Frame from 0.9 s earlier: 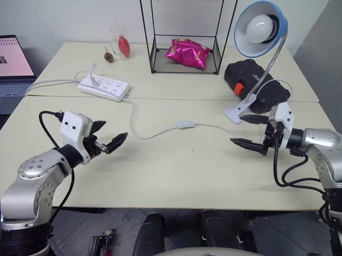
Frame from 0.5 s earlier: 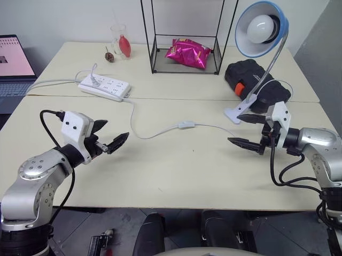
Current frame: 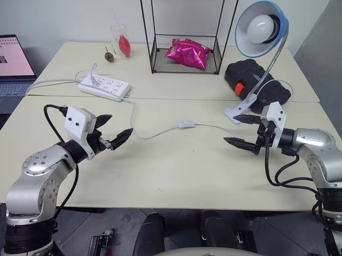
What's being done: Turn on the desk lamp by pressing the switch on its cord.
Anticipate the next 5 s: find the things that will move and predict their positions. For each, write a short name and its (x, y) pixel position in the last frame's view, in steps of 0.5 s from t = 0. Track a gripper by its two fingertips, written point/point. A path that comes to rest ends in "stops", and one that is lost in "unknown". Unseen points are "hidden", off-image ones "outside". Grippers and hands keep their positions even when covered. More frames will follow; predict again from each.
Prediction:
white inline cord switch: (186, 125) (187, 125) (188, 125) (189, 128) (190, 126) (191, 118) (191, 112) (191, 112) (194, 112) stops
left gripper: (112, 116)/(133, 129) (148, 115)/(164, 124) (173, 118)/(184, 127) (183, 125)/(189, 131) (185, 124)/(189, 130) (186, 116)/(191, 123) (186, 110)/(192, 118) stops
right gripper: (233, 117)/(224, 138) (228, 114)/(217, 135) (228, 115)/(214, 136) (231, 116)/(215, 137) (226, 116)/(212, 132) (212, 117)/(204, 119) (199, 117)/(195, 108) (199, 119)/(191, 105) (192, 116)/(189, 111) stops

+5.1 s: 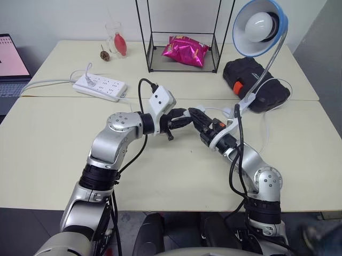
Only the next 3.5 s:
white inline cord switch: (194, 111) (193, 112) (193, 113) (193, 113) (188, 122) (185, 126) (185, 129) (184, 130)
left gripper: (188, 110)/(193, 119) (187, 110)/(193, 119) (186, 111)/(193, 120) (187, 111)/(193, 120) (182, 121)/(188, 128) (176, 122)/(182, 132) (169, 118)/(178, 135) (161, 112)/(173, 131)
right gripper: (191, 115)/(189, 108) (193, 115)/(191, 108) (191, 115)/(190, 111) (193, 117)/(190, 112) (209, 128)/(197, 144) (226, 116)/(214, 139) (233, 110)/(222, 135) (236, 107)/(227, 133)

